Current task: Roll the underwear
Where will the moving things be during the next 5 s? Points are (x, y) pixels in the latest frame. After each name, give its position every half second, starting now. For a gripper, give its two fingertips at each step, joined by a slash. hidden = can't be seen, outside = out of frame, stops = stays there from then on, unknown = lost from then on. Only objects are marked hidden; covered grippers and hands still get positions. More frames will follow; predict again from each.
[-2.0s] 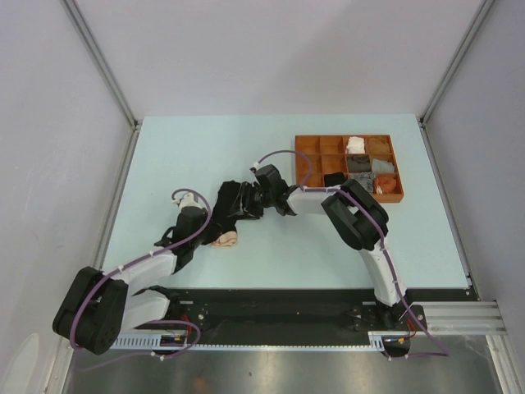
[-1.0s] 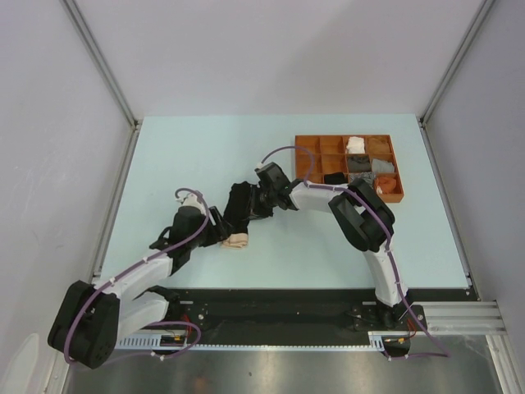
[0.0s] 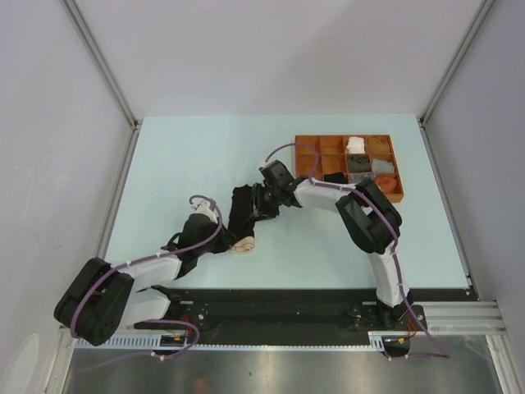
black underwear with beige waistband: (242, 218) (255, 227) (263, 232) (265, 232) (266, 231) (265, 231) (265, 231) (263, 231) (260, 232) (257, 237) (254, 240)
robot's left gripper: (237, 239)/(237, 239) (248, 251)/(248, 251) (256, 252)/(256, 252) (258, 252)/(258, 252) (258, 252)/(258, 252) (259, 252)/(259, 252) (260, 252)/(260, 252) (259, 251)/(259, 251) (249, 254)/(249, 254) (243, 255)/(243, 255) (240, 260)/(240, 260)
robot's right gripper: (248, 218)/(255, 219) (250, 210)/(264, 211) (255, 217)/(268, 218) (263, 217)/(270, 218) (263, 216)/(268, 217) (261, 213)/(267, 214) (262, 211)/(263, 211) (254, 209)/(254, 209) (247, 205)/(262, 206) (264, 189)/(278, 181) (240, 270)/(248, 252)

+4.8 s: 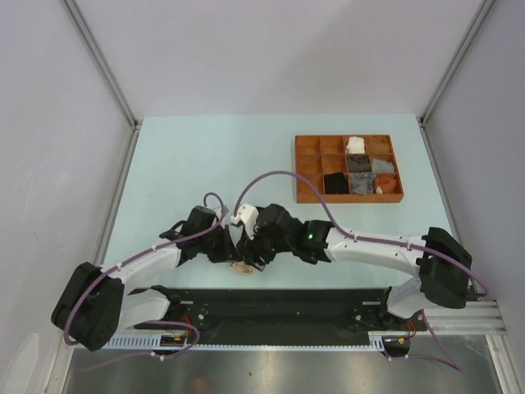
robot's left gripper: (240, 259)/(240, 259) (240, 261)/(240, 261) (239, 259)/(239, 259) (238, 261)/(238, 261) (239, 261)/(239, 261) (238, 261)/(238, 261) (228, 251)/(244, 245) (213, 238)/(231, 233) (228, 246)/(242, 247) (234, 251)/(248, 253) (243, 251)/(248, 253)
robot's right gripper: (245, 260)/(254, 244) (231, 286)/(237, 267) (233, 284)/(237, 269) (232, 282)/(237, 264) (237, 280)/(241, 263) (242, 268)/(242, 267) (246, 264)/(246, 263) (249, 264)/(250, 264) (253, 263)/(253, 262) (252, 260)/(252, 260) (252, 259)/(253, 258)

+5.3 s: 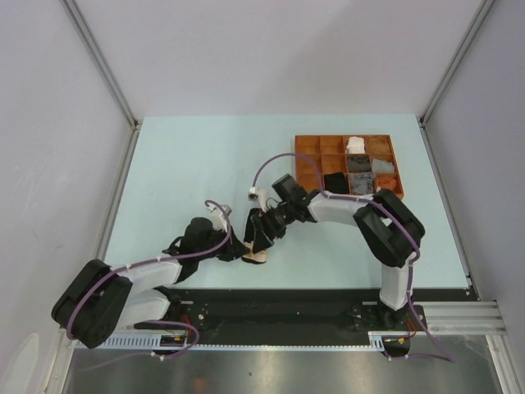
robot's left gripper: (248, 249)/(248, 249) (241, 251)/(241, 251) (237, 257)/(237, 257) (237, 258)/(237, 258) (236, 257)/(236, 257) (227, 251)/(242, 245) (213, 242)/(228, 237) (229, 242)/(242, 243) (237, 244)/(247, 246) (246, 248)/(246, 248) (249, 236)/(249, 236)
robot's right gripper: (254, 251)/(261, 243) (245, 252)/(253, 232) (241, 278)/(246, 258) (239, 273)/(242, 261) (239, 264)/(239, 264) (242, 269)/(242, 269) (249, 263)/(249, 263) (250, 254)/(250, 254) (253, 247)/(253, 247) (252, 245)/(253, 244) (256, 217)/(264, 208)

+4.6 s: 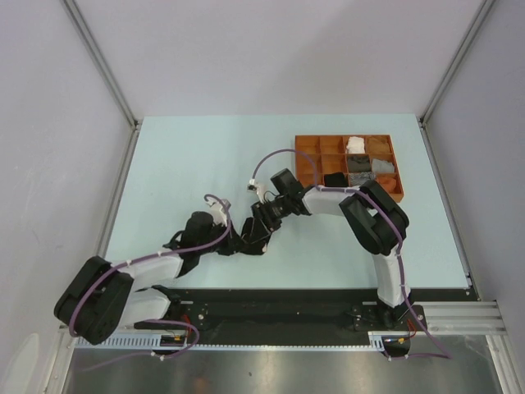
robot's left gripper: (246, 243)/(246, 243) (250, 235)/(250, 235) (250, 235)/(250, 235) (245, 235)/(251, 233) (235, 239)/(248, 235) (243, 232)/(252, 230) (250, 229)/(250, 229) (245, 238)/(245, 238) (243, 241)/(243, 241) stops
robot's right gripper: (251, 241)/(255, 237) (253, 217)/(260, 206) (259, 240)/(266, 227) (260, 237)/(260, 237) (261, 236)/(262, 236) (264, 233)/(264, 233) (264, 218)/(276, 215) (247, 239)/(259, 226) (254, 234)/(269, 220) (249, 237)/(262, 228) (242, 250)/(257, 235)

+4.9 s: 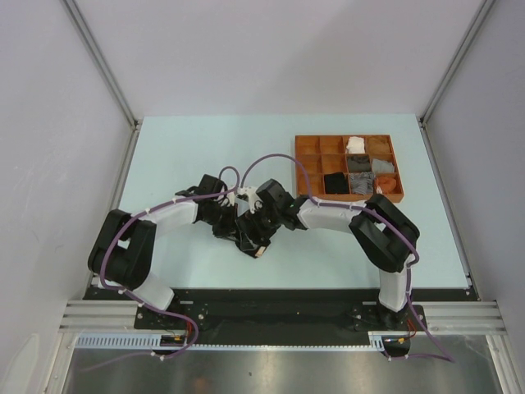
black underwear with beige waistband: (254, 241) (253, 243) (261, 241) (304, 188) (308, 182) stops
robot's left gripper: (243, 241)/(243, 241) (243, 242)/(243, 242) (230, 226)/(244, 222) (207, 207)/(222, 202) (209, 208)/(224, 202) (211, 209)/(226, 203) (212, 209)/(227, 204) (213, 209)/(227, 204) (213, 208)/(227, 202) (214, 208)/(228, 203) (207, 200)/(223, 195)
robot's right gripper: (242, 248)/(257, 235) (249, 246)/(254, 241) (261, 241)/(263, 240) (303, 189)/(306, 188) (309, 183)/(312, 183) (310, 181)/(313, 181) (312, 188)/(314, 188) (306, 187)/(321, 187) (311, 168)/(321, 167) (316, 187)/(319, 187) (303, 182)/(323, 182)

